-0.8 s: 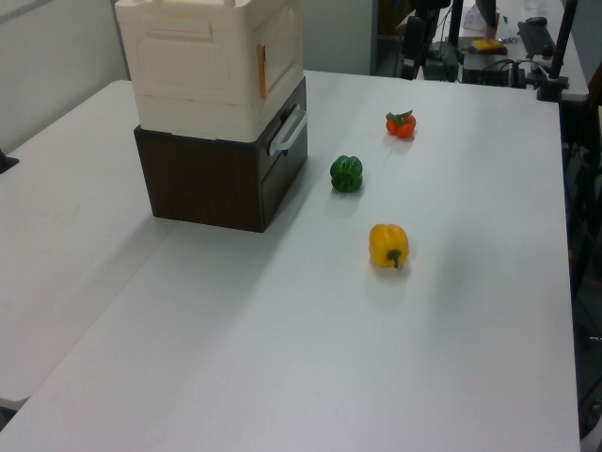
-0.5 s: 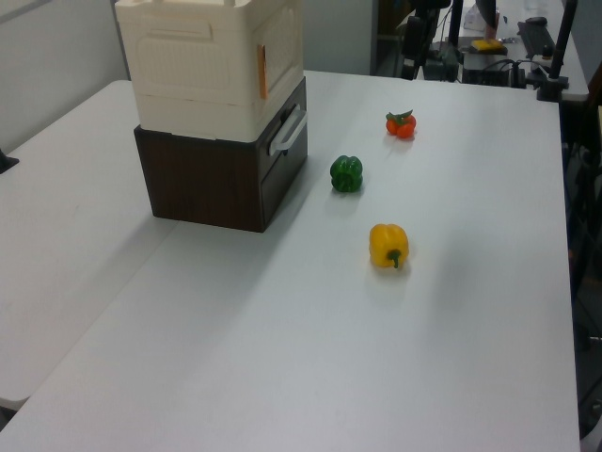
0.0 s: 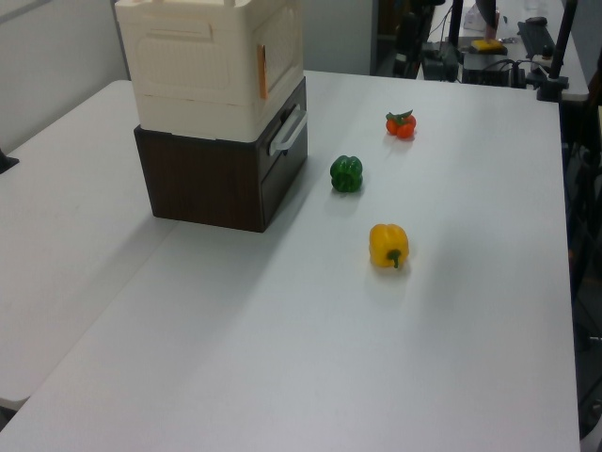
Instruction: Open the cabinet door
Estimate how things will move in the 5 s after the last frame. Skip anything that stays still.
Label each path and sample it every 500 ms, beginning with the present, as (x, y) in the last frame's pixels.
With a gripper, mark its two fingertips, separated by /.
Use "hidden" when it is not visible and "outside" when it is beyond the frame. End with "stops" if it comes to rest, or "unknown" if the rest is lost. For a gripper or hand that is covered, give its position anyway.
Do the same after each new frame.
cream cabinet door with orange handle: (279, 49) (279, 49) (279, 49) (279, 49) (279, 49) (278, 48) (283, 49) (303, 50) (338, 45) (354, 36) (357, 29)
black robot gripper: (398, 74)/(403, 69) (345, 57)/(350, 51) (298, 49)/(303, 43) (270, 61)/(276, 56) (259, 69)/(265, 61) (259, 67)/(263, 62) (271, 68)/(276, 63) (313, 66)/(316, 61) (380, 58)/(382, 54) (440, 49)/(450, 46) (433, 59)/(443, 52)

